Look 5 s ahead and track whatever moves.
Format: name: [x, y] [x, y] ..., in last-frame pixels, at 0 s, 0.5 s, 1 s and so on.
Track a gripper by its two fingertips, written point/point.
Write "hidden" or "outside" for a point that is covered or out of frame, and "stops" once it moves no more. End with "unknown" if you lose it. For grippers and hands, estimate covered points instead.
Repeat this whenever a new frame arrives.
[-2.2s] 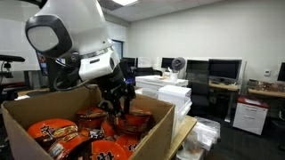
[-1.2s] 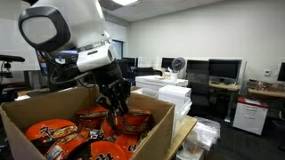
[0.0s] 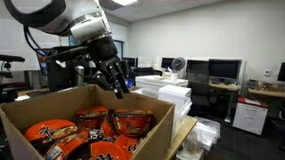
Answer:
red instant noodle bowl: [133, 122] [133, 122] [133, 122] [133, 122] [133, 122] [133, 122] [133, 122] [132, 122] [129, 120] [121, 114] [114, 109]
gripper: [123, 97]/[125, 95] [124, 103]/[134, 94] [129, 108]/[144, 94] [140, 107]/[151, 95] [142, 108]/[152, 98] [144, 115]/[153, 106] [148, 119]/[156, 110] [151, 124]/[158, 115] [147, 126]/[154, 118] [131, 124]/[141, 116] [118, 116]/[130, 112]

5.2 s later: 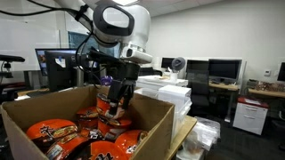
red instant noodle bowl: [110, 106] [108, 105] [107, 105] [106, 105] [103, 106] [96, 107] [90, 108] [88, 107] [86, 107] [84, 105] [82, 101]
gripper: [112, 115]/[124, 110] [102, 112]/[114, 108] [114, 115]/[126, 109] [119, 119]/[131, 112] [111, 118]/[118, 115] [105, 114]/[105, 113] [101, 114]/[103, 113] [98, 116]/[100, 115] [97, 117]/[100, 116] [90, 117]/[93, 116] [87, 115]/[92, 114]

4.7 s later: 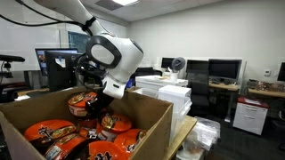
red instant noodle bowl: [82, 104] [81, 100] [80, 96] [79, 92] [77, 90] [73, 89] [70, 92] [67, 95] [64, 95] [59, 94] [55, 95]
cardboard box: [86, 130] [86, 130] [85, 130] [85, 130] [85, 130] [85, 130] [84, 130] [84, 130] [82, 130] [80, 129] [79, 129]
red instant noodle bowl: [89, 120] [90, 119] [90, 118] [90, 118] [90, 118] [89, 118] [88, 118] [87, 117] [86, 117] [84, 117] [82, 117]
red instant noodle bowl: [50, 135] [49, 135] [49, 135] [49, 135] [49, 135] [49, 135] [48, 135] [47, 135] [46, 135] [43, 135] [41, 135]
red instant noodle bowl: [68, 150] [68, 150] [67, 150] [67, 150] [67, 150] [67, 150] [66, 149] [65, 149] [64, 149] [62, 149] [60, 148]
red instant noodle bowl: [103, 155] [103, 155] [102, 155] [102, 155] [102, 155] [102, 155] [101, 154] [100, 154] [99, 154] [97, 153] [95, 153]
red instant noodle bowl: [131, 144] [131, 144] [130, 143] [130, 143] [130, 143] [130, 143] [129, 143] [128, 142] [127, 142] [125, 141] [123, 141]
gripper: [89, 117]/[93, 116] [87, 114]/[91, 112] [86, 107]/[89, 106] [85, 102]/[90, 101] [84, 98]/[90, 96] [82, 94]/[87, 93] [79, 100]/[84, 99] [74, 108]/[81, 107] [68, 105]/[77, 105] [64, 101]/[74, 101] [61, 100]/[71, 100]

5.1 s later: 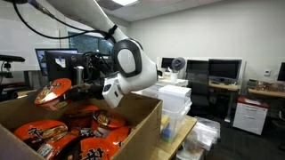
red instant noodle bowl: [54, 95] [49, 95] [49, 94] [48, 94] [47, 93] [47, 93] [56, 99] [64, 104] [70, 106] stops
red instant noodle bowl: [41, 135] [38, 135] [38, 135] [36, 135] stops
gripper: [60, 100]/[71, 100] [62, 100]/[66, 100] [66, 96]/[66, 96] [65, 95]/[65, 95] [63, 93]/[63, 93] [63, 86]/[63, 86] [62, 77]/[62, 77] [59, 71]/[59, 71] [65, 84]/[71, 87] [78, 101]/[94, 103] [83, 107]/[105, 109]

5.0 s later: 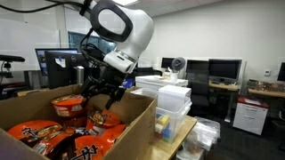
gripper: [83, 107]/[105, 109] [80, 106]/[104, 112] [76, 106]/[100, 114] [67, 110]/[91, 119] [60, 111]/[83, 122] [55, 113]/[78, 125] [56, 114]/[78, 126] [59, 114]/[80, 126] [62, 114]/[83, 126] [64, 114]/[85, 125] [66, 114]/[86, 124]

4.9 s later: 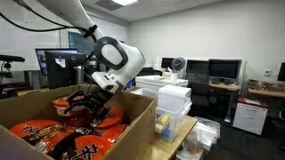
gripper: [66, 114]/[86, 124] [66, 114]/[86, 124] [66, 114]/[86, 123] [68, 117]/[80, 122] [67, 109]/[69, 110] [68, 101]/[69, 101] [72, 105]/[75, 107] [68, 118]/[85, 124] [76, 127]/[106, 132] [75, 127]/[108, 133] [73, 117]/[106, 126]

